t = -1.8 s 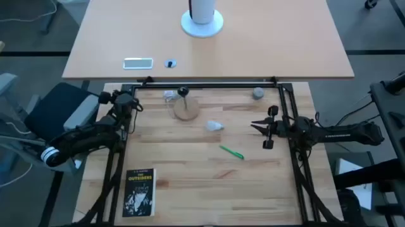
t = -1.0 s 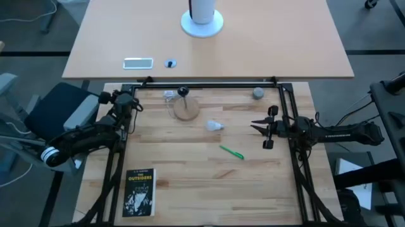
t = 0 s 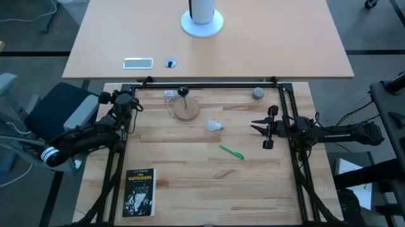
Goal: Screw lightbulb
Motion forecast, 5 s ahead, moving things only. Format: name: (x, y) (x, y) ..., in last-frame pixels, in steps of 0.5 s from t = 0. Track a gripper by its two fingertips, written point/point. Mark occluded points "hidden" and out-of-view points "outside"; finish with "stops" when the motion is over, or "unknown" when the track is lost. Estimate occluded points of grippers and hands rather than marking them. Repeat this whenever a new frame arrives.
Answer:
robot's left gripper: (117, 90)/(117, 90) (118, 87)/(118, 87) (160, 98)/(160, 98) (175, 116)/(175, 116) (183, 101)/(183, 101) (200, 131)/(200, 131) (190, 144)/(190, 144) (191, 140)/(191, 140) (194, 133)/(194, 133) (197, 135)/(197, 135) (198, 134)/(198, 134)
robot's right gripper: (250, 126)/(250, 122) (250, 125)/(250, 123) (249, 120)/(250, 117) (247, 128)/(247, 126) (248, 120)/(249, 118) (246, 132)/(246, 129) (250, 126)/(250, 124) (245, 111)/(247, 108) (233, 112)/(233, 112) (219, 126)/(219, 125) (216, 127)/(216, 127)

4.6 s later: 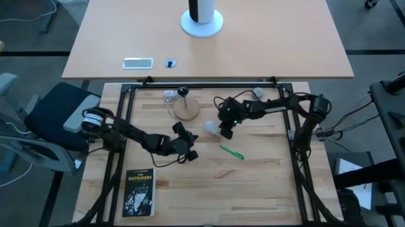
white lightbulb: (211, 127) (207, 130) (202, 132) (198, 133) (195, 132) (197, 131) (199, 131) (199, 133) hidden hidden (168, 133)
robot's left gripper: (198, 135)/(198, 135) (197, 133)/(197, 133) (196, 136)/(196, 136) (193, 137)/(193, 137) (192, 135)/(192, 135) (193, 134)/(196, 136) (199, 134)/(205, 138) (197, 134)/(203, 139) (196, 136)/(196, 137) (187, 142)/(187, 142) (168, 142)/(169, 143)
robot's right gripper: (218, 129)/(218, 129) (215, 126)/(215, 126) (206, 138)/(206, 138) (207, 134)/(207, 134) (203, 140)/(203, 140) (204, 133)/(204, 133) (204, 134)/(204, 134) (203, 135)/(203, 135) (205, 136)/(205, 136) (205, 130)/(205, 130) (203, 132)/(203, 132)

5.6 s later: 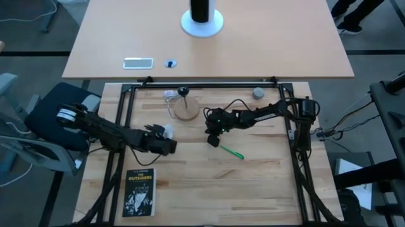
white lightbulb: (168, 131) (176, 132) (176, 134) (179, 134) (184, 132) (177, 101) (181, 84) (181, 79) (180, 79) (182, 80) (185, 80)
robot's left gripper: (164, 138)/(171, 140) (170, 134)/(176, 137) (173, 135)/(178, 141) (176, 136)/(181, 141) (181, 137)/(184, 140) (178, 99)/(181, 104) (182, 82)/(184, 87) (182, 78)/(183, 83) (186, 79)/(186, 84) (187, 79)/(187, 84) (189, 80)/(189, 85)
robot's right gripper: (204, 133)/(204, 133) (204, 132)/(204, 132) (204, 132)/(204, 132) (204, 132)/(204, 132) (204, 131)/(204, 131) (207, 94)/(207, 94) (208, 89)/(208, 89) (208, 80)/(208, 80) (199, 85)/(199, 85) (193, 86)/(193, 78) (189, 89)/(188, 78)

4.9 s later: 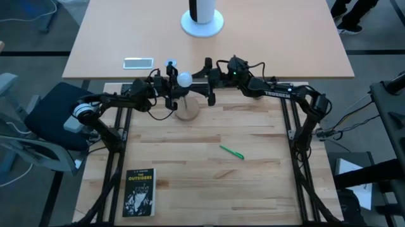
white lightbulb: (185, 80) (187, 81) (188, 82) (190, 82) (190, 81) (189, 79) (189, 78) (197, 64) (190, 71) (186, 76) (183, 78)
robot's left gripper: (189, 80)/(189, 85) (192, 82)/(193, 87) (195, 82)/(195, 87) (196, 83)/(196, 88) (197, 84)/(197, 89) (197, 84)/(197, 89) (196, 85)/(196, 89) (190, 81)/(191, 85) (175, 76)/(175, 76) (170, 79)/(170, 79) (169, 79)/(169, 79)
robot's right gripper: (189, 89)/(188, 78) (188, 89)/(188, 78) (188, 88)/(188, 79) (188, 90)/(188, 80) (189, 89)/(188, 80) (189, 87)/(189, 80) (190, 82)/(190, 75) (196, 73)/(195, 67) (189, 78)/(188, 73) (185, 83)/(185, 78) (183, 83)/(183, 78)

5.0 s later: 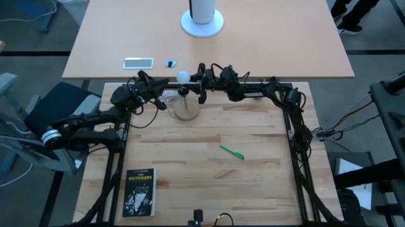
robot's right gripper: (183, 83)/(183, 78) (180, 86)/(181, 81) (180, 87)/(181, 83) (180, 89)/(181, 82) (180, 90)/(181, 83) (180, 90)/(181, 83) (181, 90)/(182, 82) (182, 91)/(183, 84) (190, 96)/(190, 89) (195, 75)/(196, 70) (188, 72)/(188, 72)

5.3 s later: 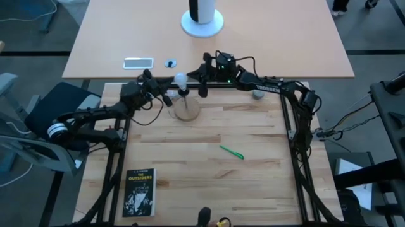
robot's left gripper: (174, 78)/(174, 78) (178, 79)/(178, 79) (172, 80)/(172, 80) (175, 90)/(175, 90) (176, 87)/(176, 87) (176, 86)/(176, 86) (176, 86)/(176, 86) (175, 85)/(175, 85) stops
robot's right gripper: (186, 75)/(186, 75) (185, 80)/(185, 80) (190, 75)/(190, 75) (190, 87)/(190, 87) (189, 85)/(189, 85) (189, 84)/(189, 84) (189, 84)/(189, 84) (189, 84)/(189, 84) (187, 84)/(187, 84) (187, 86)/(187, 86) (187, 88)/(187, 88)

